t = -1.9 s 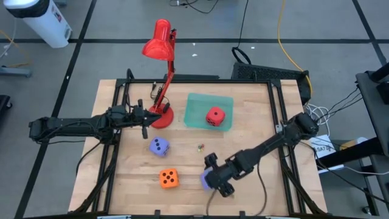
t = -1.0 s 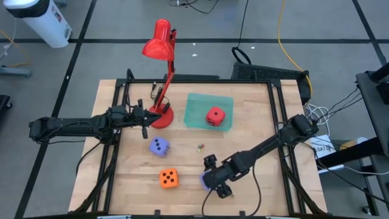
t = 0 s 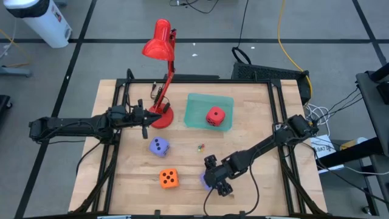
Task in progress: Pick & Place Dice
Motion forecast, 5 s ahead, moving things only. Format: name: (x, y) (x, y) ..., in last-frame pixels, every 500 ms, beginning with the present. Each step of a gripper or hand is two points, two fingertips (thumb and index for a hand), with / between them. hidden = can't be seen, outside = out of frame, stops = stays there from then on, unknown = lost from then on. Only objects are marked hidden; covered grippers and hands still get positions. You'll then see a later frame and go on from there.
purple die: (208, 179) (204, 153) (200, 127) (197, 107) (195, 110) stops
robot's right gripper: (213, 188)/(206, 173) (201, 161)/(200, 144) (196, 114)/(200, 101) (195, 114)/(198, 100) (196, 115)/(198, 100) (200, 105)/(204, 90) (228, 101)/(228, 100) (229, 113)/(229, 113) (232, 116)/(232, 116) stops

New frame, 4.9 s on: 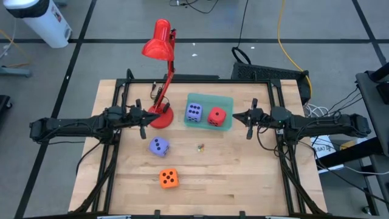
purple die: (159, 147) (159, 147) (159, 147) (159, 147) (159, 147) (159, 147) (159, 147) (159, 147) (159, 147) (165, 148) (172, 149)
robot's left gripper: (160, 115)/(160, 115) (160, 115)/(160, 115) (160, 115)/(160, 115) (160, 115)/(160, 115) (160, 114)/(160, 115) (160, 116)/(161, 117) (164, 131)/(164, 131) (158, 138)/(158, 138) (153, 138)/(153, 138) (157, 148)/(157, 148) (165, 148)/(165, 148)
robot's right gripper: (233, 115)/(233, 115) (233, 115)/(233, 115) (233, 115)/(233, 115) (233, 118)/(233, 117) (229, 121)/(230, 120) (215, 133)/(215, 131) (211, 138)/(211, 136) (212, 142)/(212, 141) (212, 139)/(212, 137) stops

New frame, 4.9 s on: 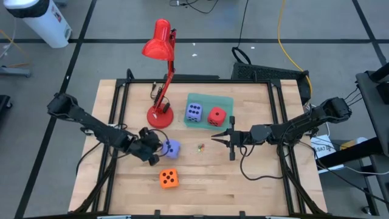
purple die: (171, 149) (175, 150) (180, 151) (184, 152) (184, 152) (184, 152) (184, 152) (184, 152) (183, 152) (183, 151) (183, 158)
robot's left gripper: (163, 146)/(163, 146) (173, 149)/(173, 150) (174, 148)/(174, 148) (166, 143)/(166, 143) (162, 141)/(162, 141) (162, 142)/(162, 142) stops
robot's right gripper: (212, 138)/(212, 137) (212, 138)/(212, 137) (212, 136)/(212, 134) (210, 137)/(211, 131) (193, 144)/(194, 131) (185, 154)/(185, 137) (183, 159)/(183, 142) (183, 158)/(184, 141) (184, 159)/(184, 143) (184, 159)/(184, 143) (187, 168)/(184, 151)

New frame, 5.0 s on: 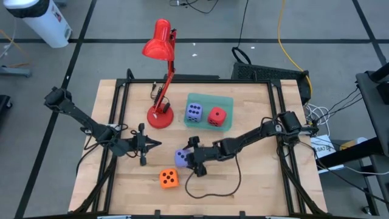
purple die: (183, 158) (183, 158) (183, 158) (183, 158) (182, 160) (181, 155) (181, 147) stops
robot's left gripper: (162, 143)/(162, 144) (162, 143)/(162, 144) (162, 144)/(162, 144) (162, 143)/(162, 144) (162, 143)/(162, 144) (162, 143)/(162, 144) (163, 150)/(163, 151) (169, 149)/(169, 150) (172, 148)/(172, 149) stops
robot's right gripper: (187, 168)/(184, 151) (185, 170)/(182, 153) (186, 163)/(184, 146) (185, 164)/(183, 147) (185, 166)/(184, 150) (182, 164)/(180, 148) (180, 154)/(180, 138) (182, 156)/(181, 140) (181, 157)/(181, 141) (182, 155)/(183, 139) (183, 154)/(184, 138)

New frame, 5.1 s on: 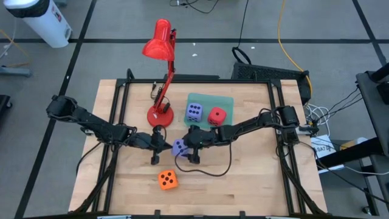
robot's left gripper: (173, 148)/(173, 148) (173, 149)/(173, 150) (173, 149)/(173, 150) (173, 148)/(173, 149) (173, 148)/(173, 149) (173, 143)/(173, 144) (176, 146)/(176, 146) (178, 147)/(178, 147) (179, 144)/(179, 145) (180, 141)/(180, 142) (172, 140)/(172, 140)
robot's right gripper: (183, 153)/(184, 138) (188, 160)/(184, 145) (184, 155)/(181, 140) (185, 157)/(181, 141) (186, 160)/(180, 144) (188, 153)/(182, 137) stops

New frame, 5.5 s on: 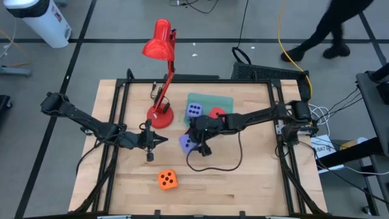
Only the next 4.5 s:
purple die: (190, 143) (198, 114) (208, 103) (206, 107) (205, 111) (204, 114) (204, 116) stops
human hand: outside outside outside outside outside (124, 20)/(129, 22) (75, 39)/(80, 41) (54, 66)/(61, 67) (21, 98)/(30, 98) outside
robot's left gripper: (168, 139)/(169, 140) (168, 139)/(169, 140) (168, 139)/(169, 140) (168, 139)/(168, 140) (168, 139)/(168, 140) (169, 137)/(169, 138) (177, 129)/(177, 130) (176, 131)/(177, 132) (173, 137)/(173, 137) (171, 138)/(171, 139)
robot's right gripper: (189, 150)/(185, 136) (201, 123)/(202, 107) (205, 109)/(209, 96) (200, 117)/(203, 102) (198, 121)/(200, 105) (196, 123)/(198, 107) (196, 123)/(197, 107) (196, 120)/(198, 104) (200, 117)/(204, 100) (205, 118)/(205, 116)

